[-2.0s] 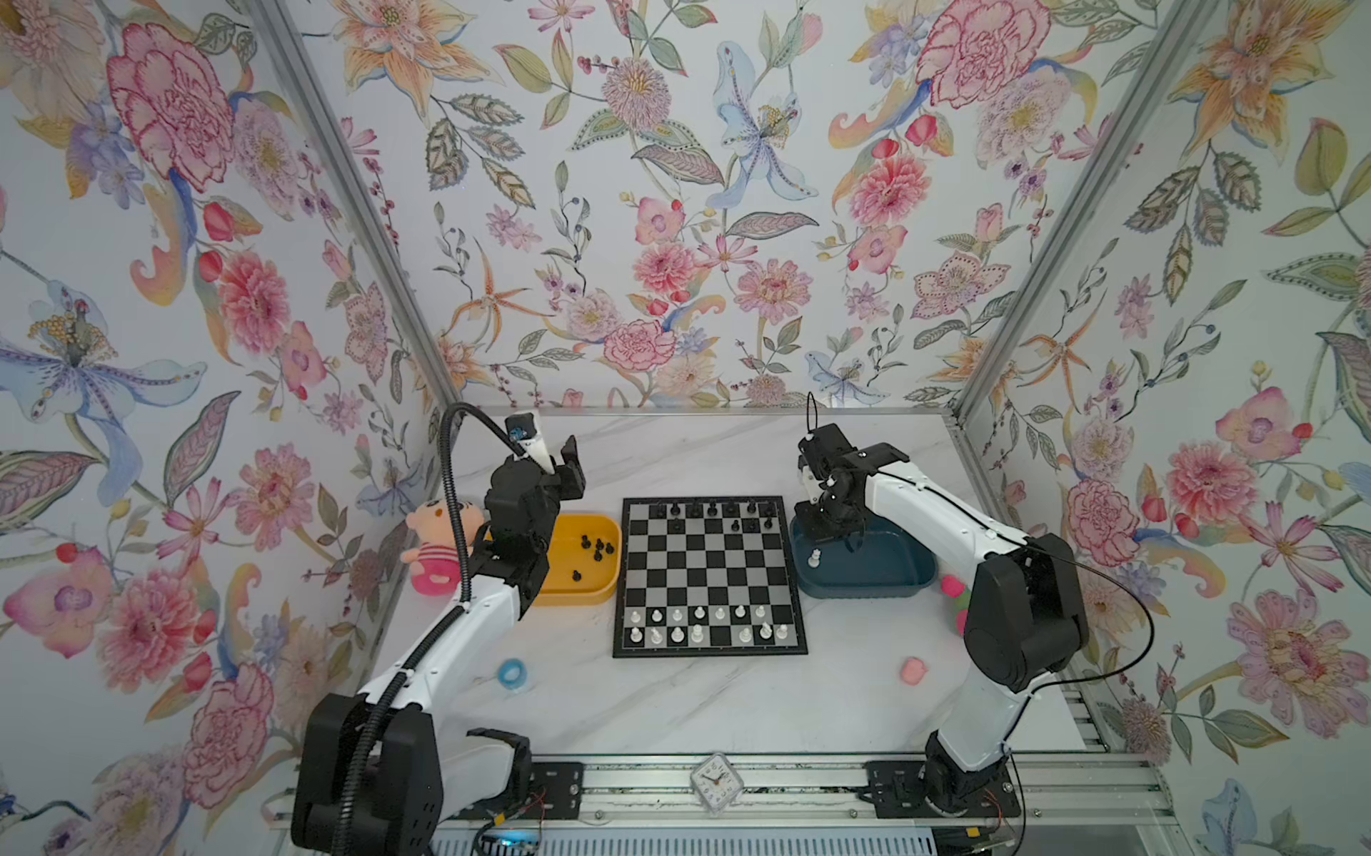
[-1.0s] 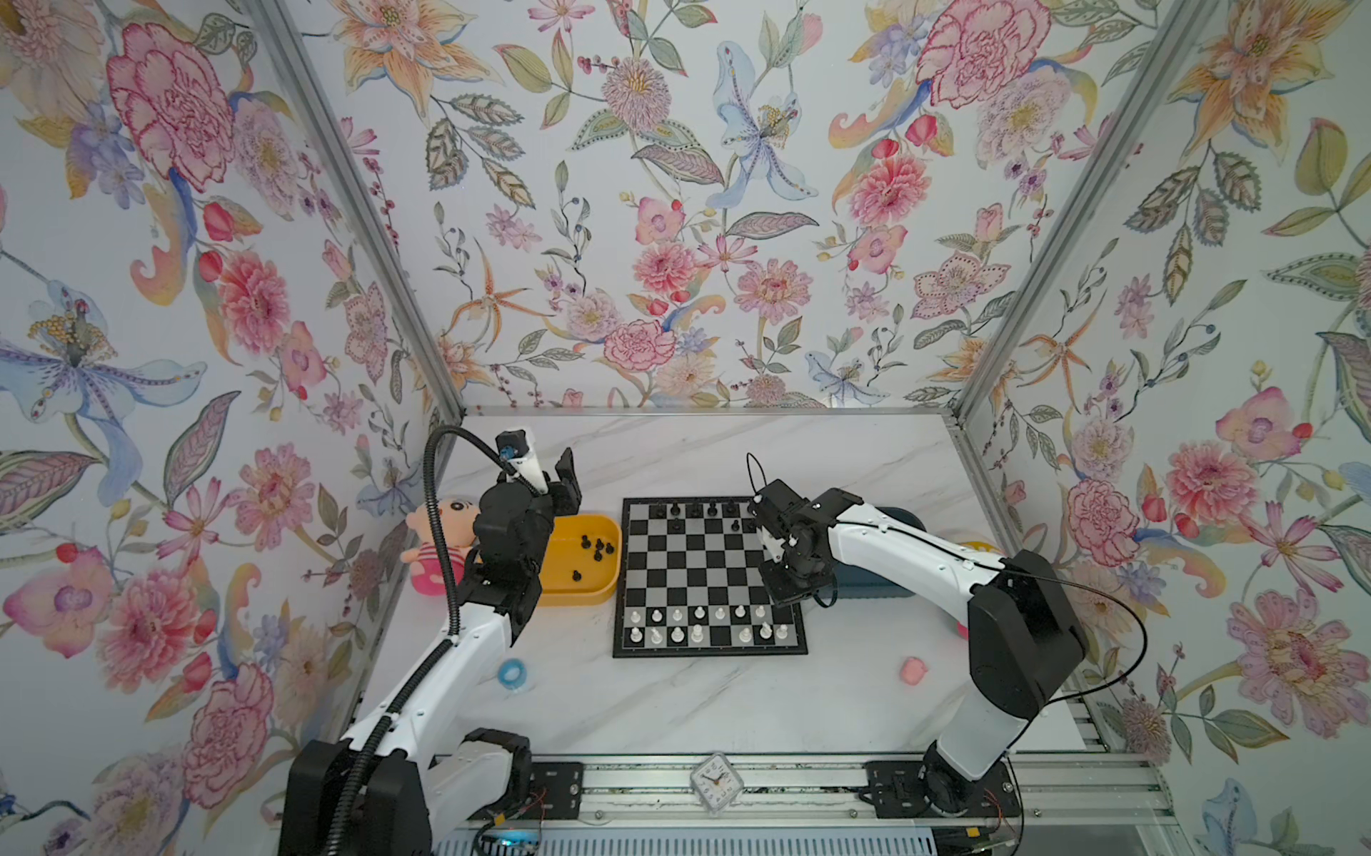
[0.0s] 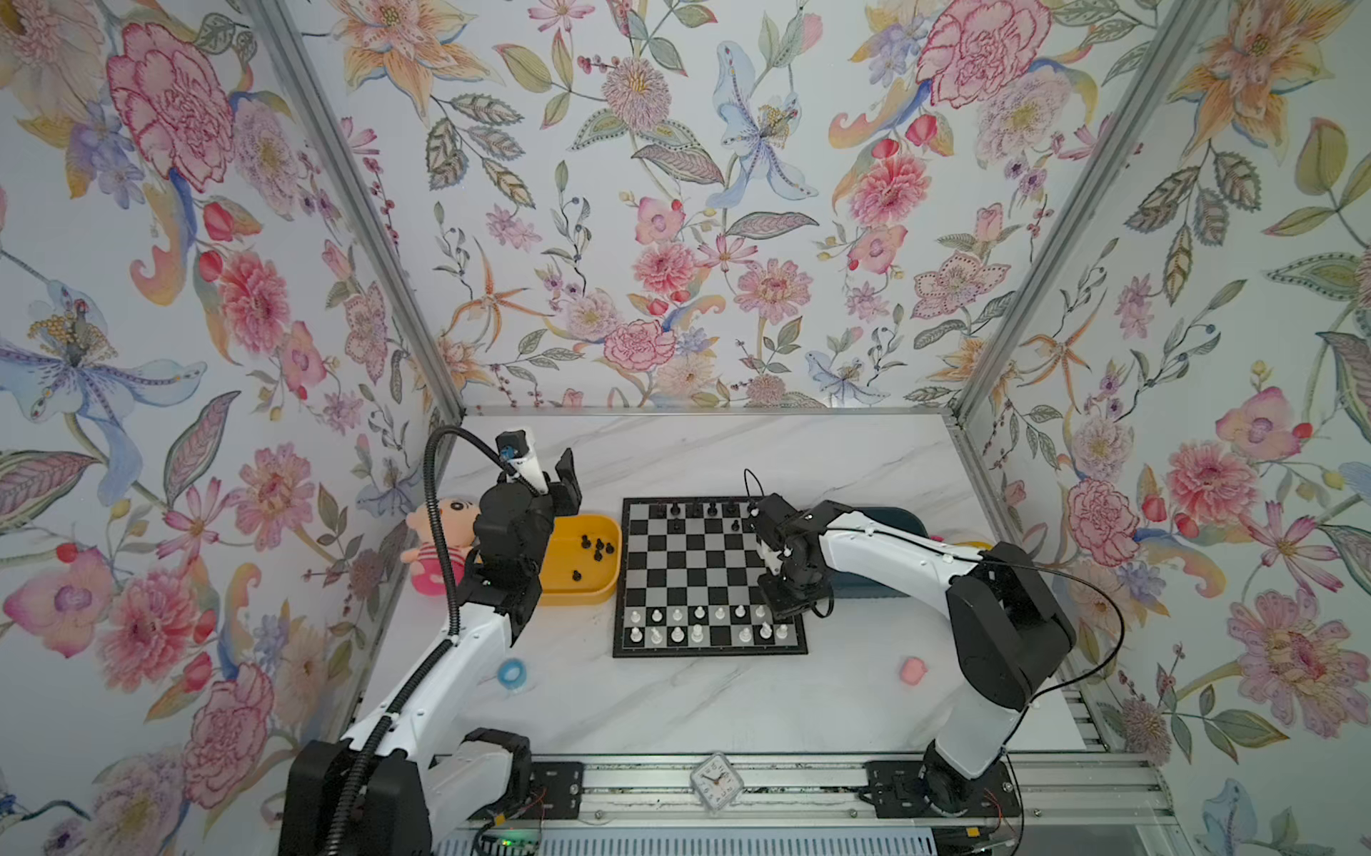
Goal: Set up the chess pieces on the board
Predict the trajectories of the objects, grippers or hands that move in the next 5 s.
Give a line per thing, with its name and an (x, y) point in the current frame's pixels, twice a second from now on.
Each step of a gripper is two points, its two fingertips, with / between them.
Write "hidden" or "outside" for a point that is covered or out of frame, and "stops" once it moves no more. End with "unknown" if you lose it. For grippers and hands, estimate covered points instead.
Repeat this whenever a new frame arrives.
robot's left gripper: (534, 455)/(569, 452) (534, 455)/(569, 452) (536, 463)/(570, 459) (539, 466)/(574, 463) (546, 505)/(577, 503) (553, 523)/(583, 521) (561, 532)/(589, 530) (567, 532)/(591, 530) (572, 539)/(590, 537) stops
robot's right gripper: (782, 613)/(785, 612) (776, 616)/(789, 612) (785, 552)/(800, 548) (801, 488)/(817, 486) (818, 472)/(833, 472) (808, 475)/(821, 476) stops

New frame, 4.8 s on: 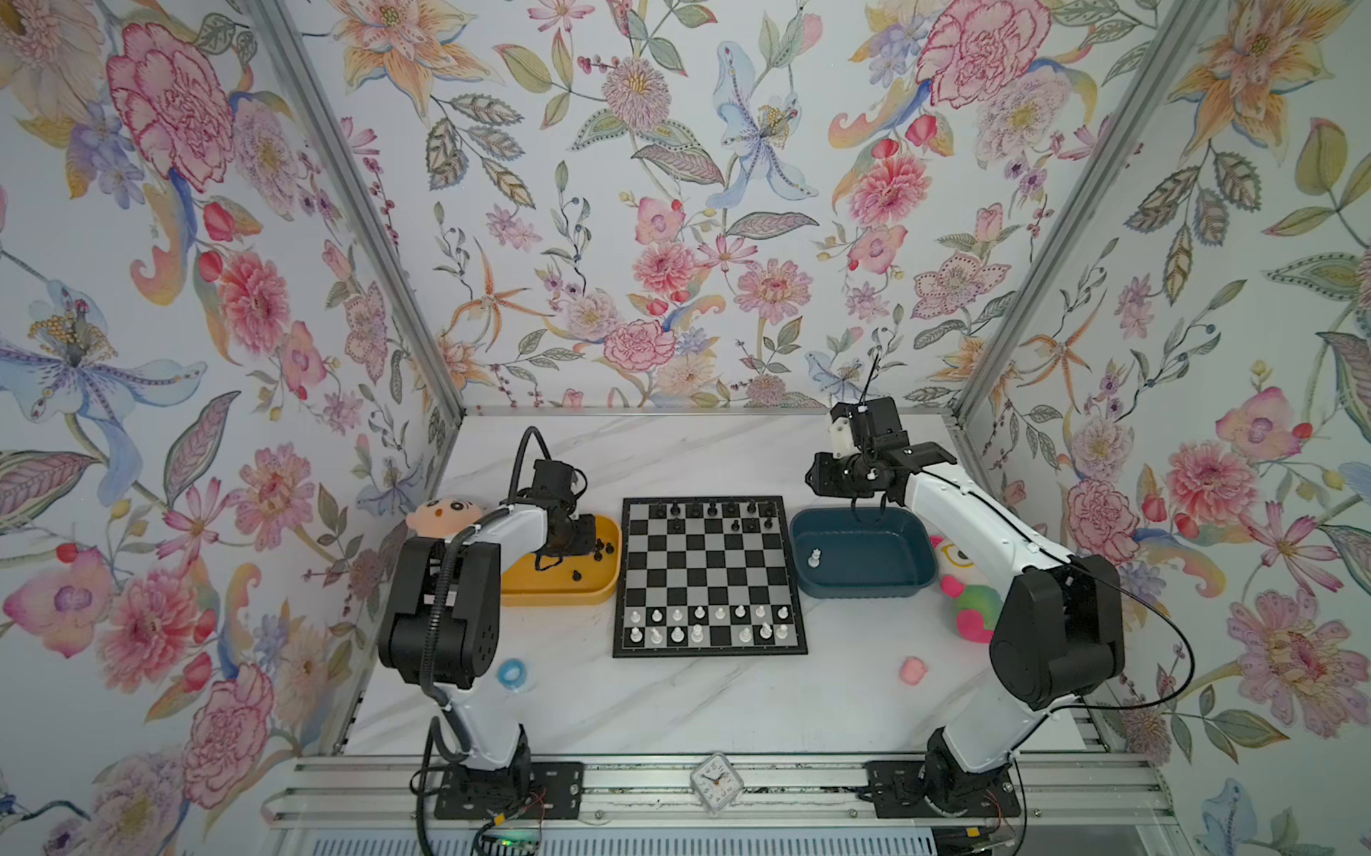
robot's left gripper: (575, 543)/(588, 542) (576, 538)/(590, 536) (579, 539)/(590, 537) (583, 535)/(588, 534) (578, 526)/(583, 526) (603, 464)/(609, 464) (638, 490)/(643, 490) (641, 496)/(646, 497) stops

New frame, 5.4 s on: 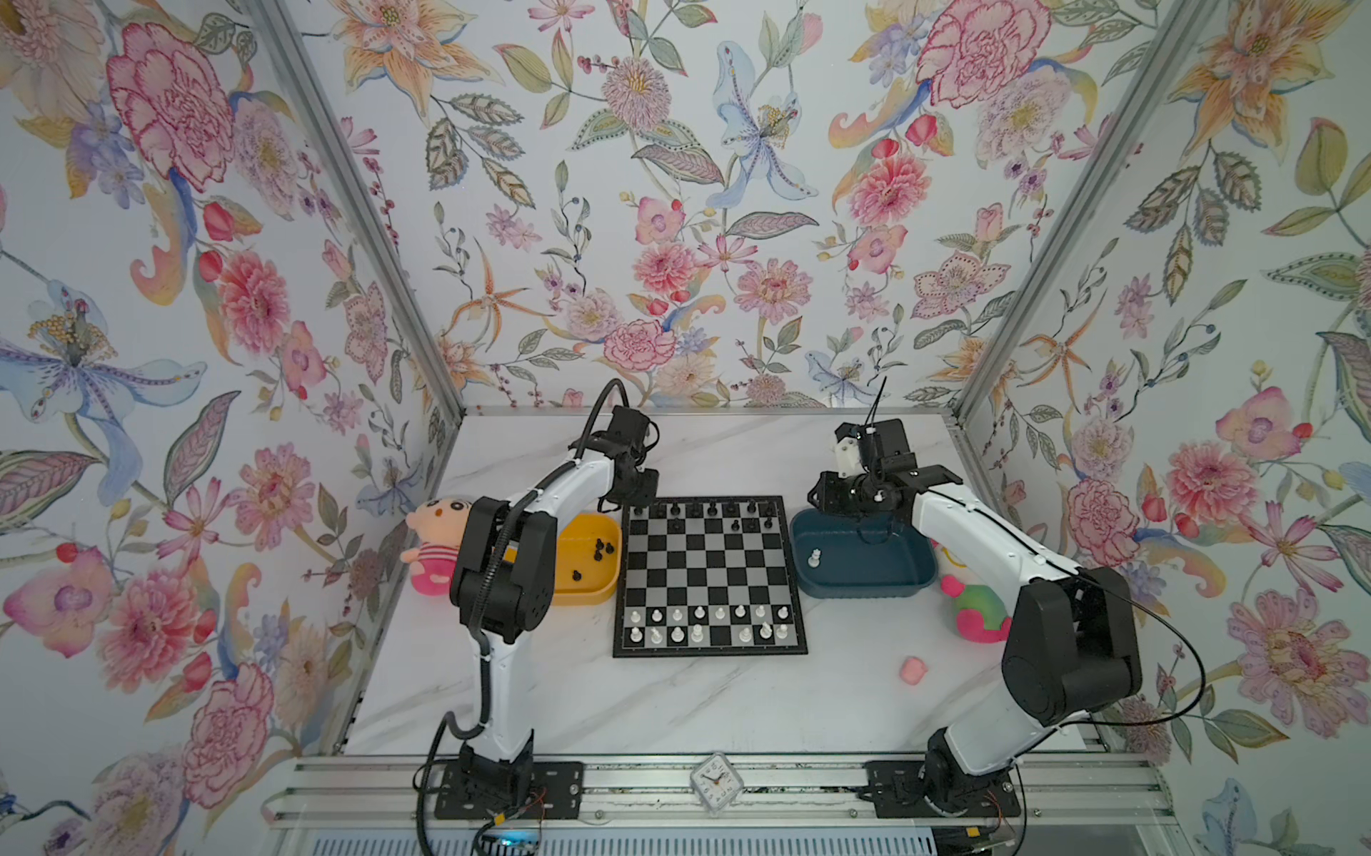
robot's left gripper: (634, 495)/(647, 497) (596, 463)/(614, 465) (565, 530)/(582, 531) (582, 541)/(599, 541) (587, 548)/(602, 548) (589, 555)/(602, 555) (593, 555)/(600, 555) (596, 553)/(600, 553) (593, 529)/(597, 529) (618, 515)/(623, 515) (646, 518)/(650, 519)

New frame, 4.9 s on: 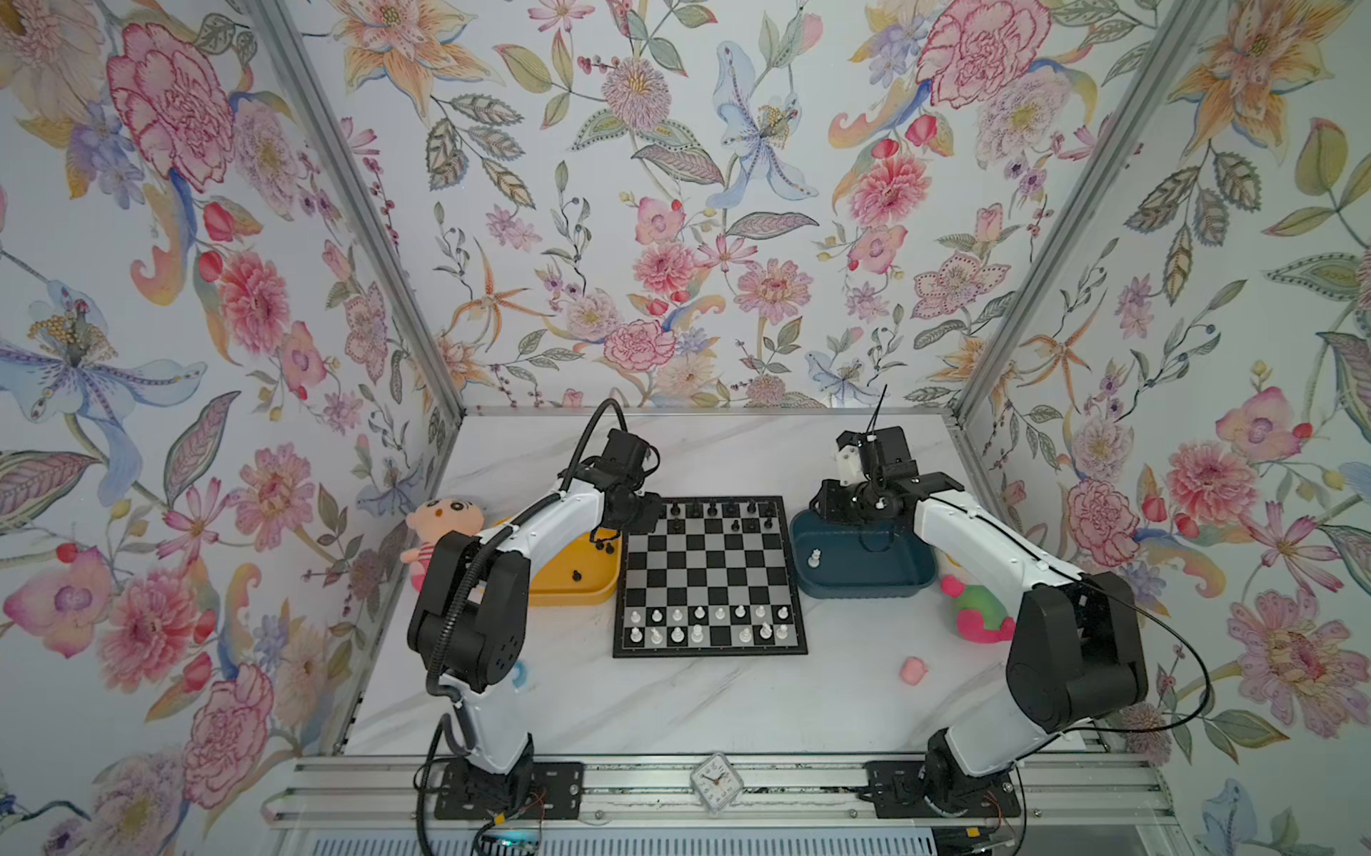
robot's left gripper: (643, 519)/(647, 519) (651, 525)/(655, 525) (655, 523)/(659, 524) (656, 523)/(660, 524) (654, 525)/(663, 526) (654, 523)/(666, 525) (640, 477)/(655, 480) (570, 502)/(585, 503) (569, 567)/(584, 568) stops

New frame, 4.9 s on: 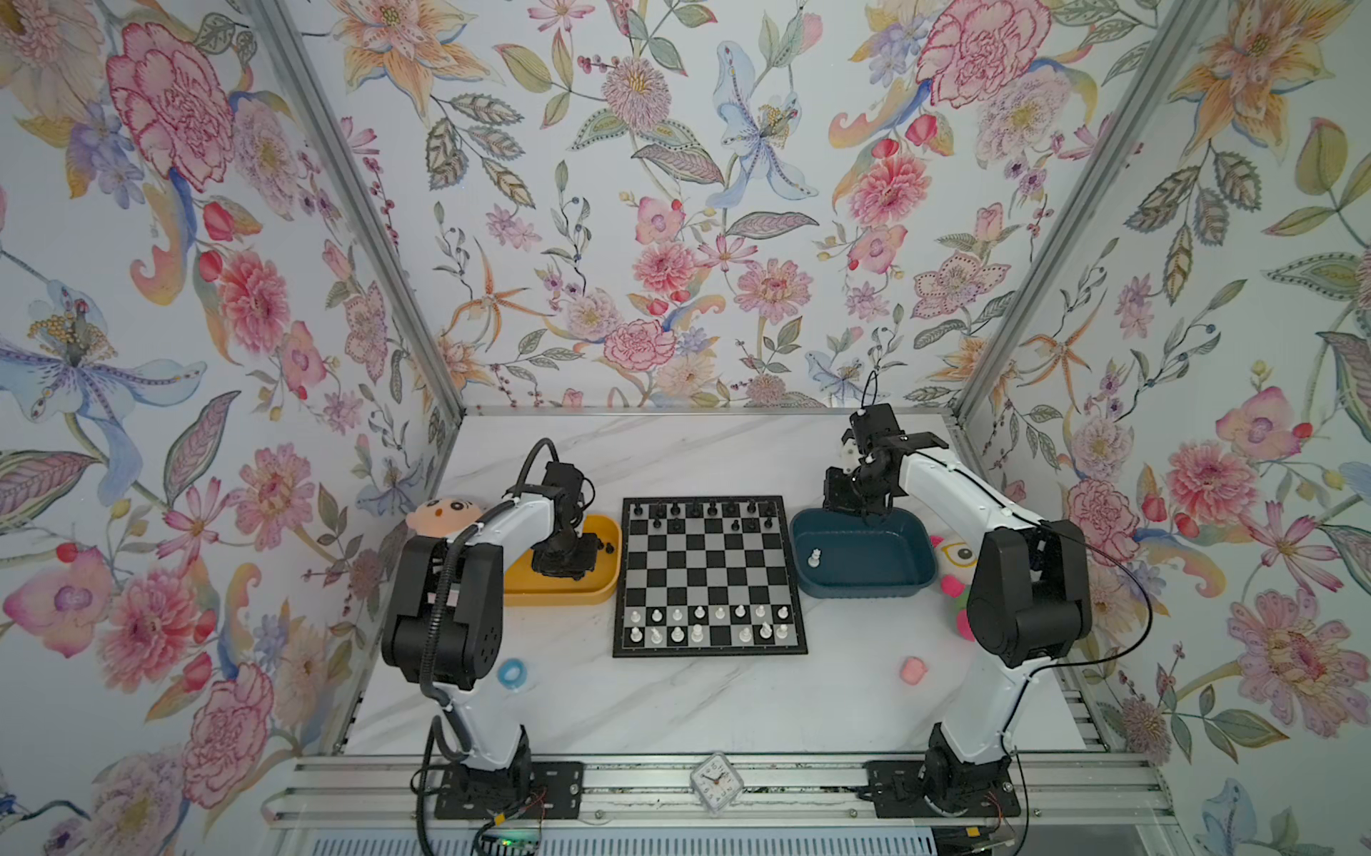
black chess pawn: (576, 576) (576, 576) (576, 569) hidden hidden hidden hidden hidden (716, 526) stops
robot's left gripper: (573, 574)/(583, 574) (577, 575)/(581, 575) (575, 568)/(579, 568) (578, 520)/(582, 520) (656, 482)/(660, 483) (702, 501)/(705, 503) (714, 519)/(718, 521) stops

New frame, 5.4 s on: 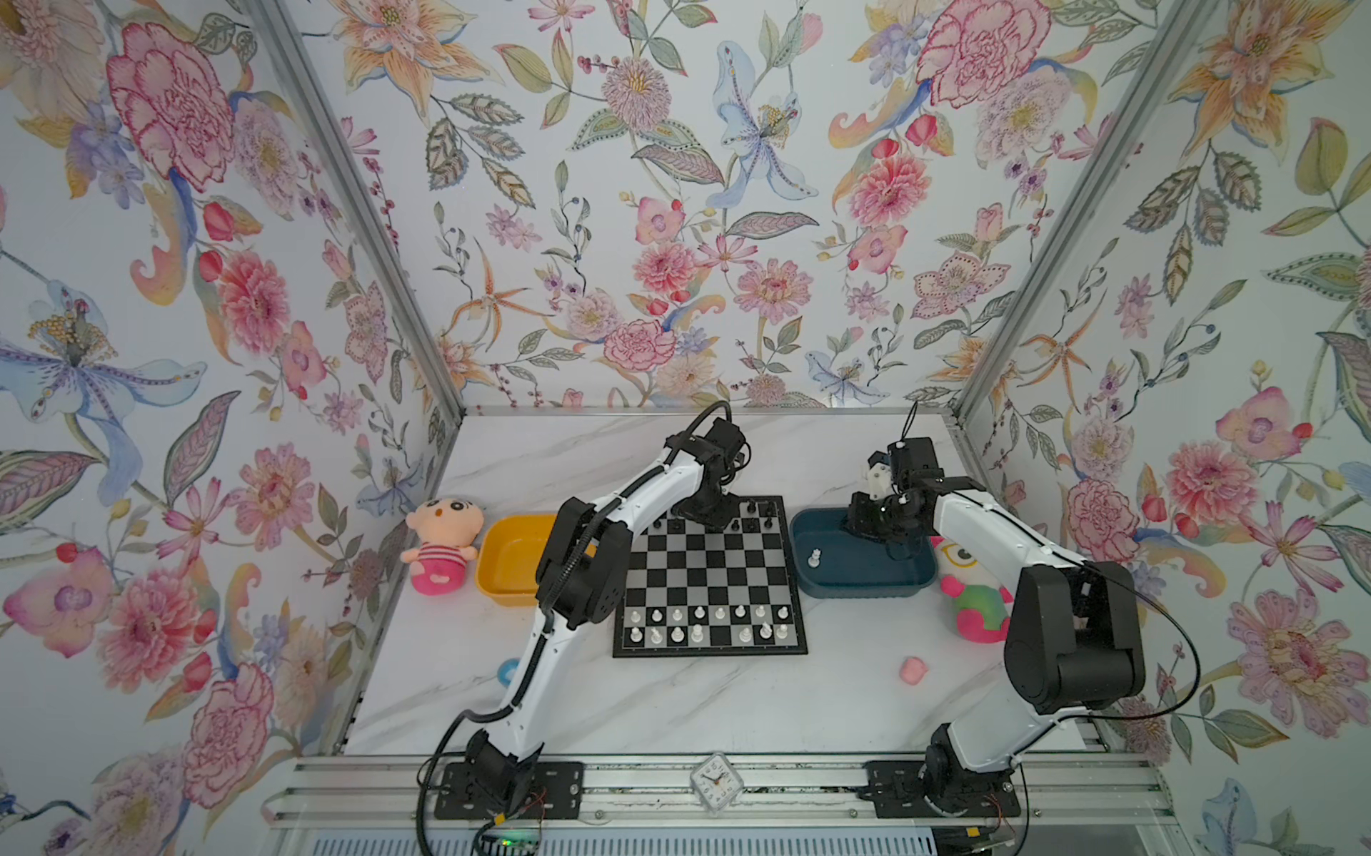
robot's left gripper: (712, 522)/(718, 525) (711, 519)/(721, 523) (711, 516)/(722, 522) (716, 493)/(728, 499) (697, 479)/(711, 485) (618, 463)/(636, 467) (562, 462)/(587, 462) stops
robot's right gripper: (841, 526)/(850, 529) (840, 527)/(849, 529) (840, 524)/(849, 527) (842, 521)/(852, 524) (831, 534)/(843, 536) (826, 538)/(840, 540) (821, 544)/(835, 544) (810, 550)/(825, 550) stops

